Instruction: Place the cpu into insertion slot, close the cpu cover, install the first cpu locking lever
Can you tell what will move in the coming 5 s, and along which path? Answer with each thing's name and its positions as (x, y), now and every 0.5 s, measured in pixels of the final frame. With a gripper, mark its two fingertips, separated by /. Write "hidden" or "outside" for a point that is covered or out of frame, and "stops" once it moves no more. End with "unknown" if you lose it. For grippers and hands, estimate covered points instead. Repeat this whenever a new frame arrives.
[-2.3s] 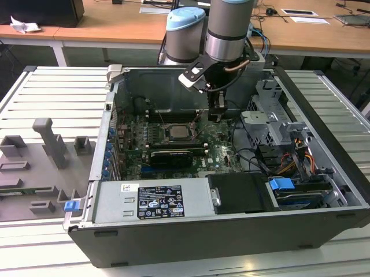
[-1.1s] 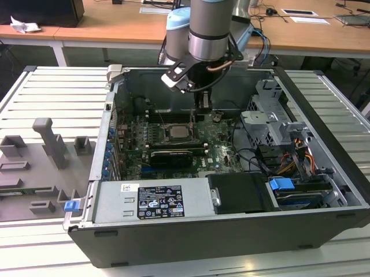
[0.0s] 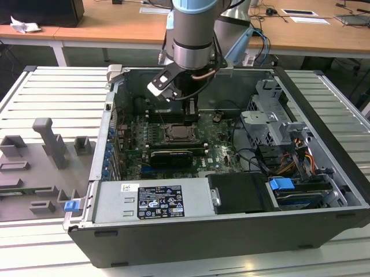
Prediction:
gripper: (186, 127)/(186, 127) (180, 128)/(180, 128) (179, 128)/(179, 128) (179, 128)/(179, 128) (179, 127)/(179, 126) (179, 126)/(179, 126) (179, 126)/(179, 125) (179, 125)/(179, 125) stops

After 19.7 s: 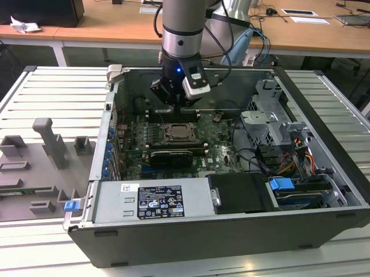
thin metal CPU locking lever: (161, 118) (161, 118) (161, 118) (161, 118) (161, 118) (161, 118) (161, 118) (161, 118) (163, 118) (171, 119) (176, 119)
gripper: (176, 119)/(176, 119) (176, 120)/(176, 120) (167, 120)/(167, 120) (158, 120)/(158, 120) (153, 120)/(153, 120) (152, 118)/(152, 118) (151, 116)/(151, 116) (152, 114)/(151, 114) (155, 114)/(154, 114) (165, 113)/(165, 113) (172, 113)/(172, 113)

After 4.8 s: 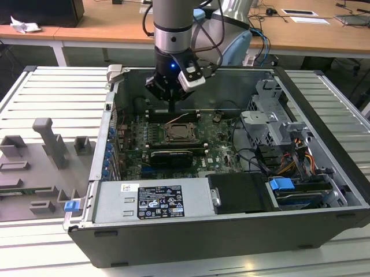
gripper: (171, 113)/(171, 113) (172, 114)/(172, 114) (173, 116)/(172, 116) (176, 117)/(176, 117) (178, 117)/(177, 117) (180, 118)/(180, 118) (182, 119)/(182, 119) (183, 121)/(183, 121) stops

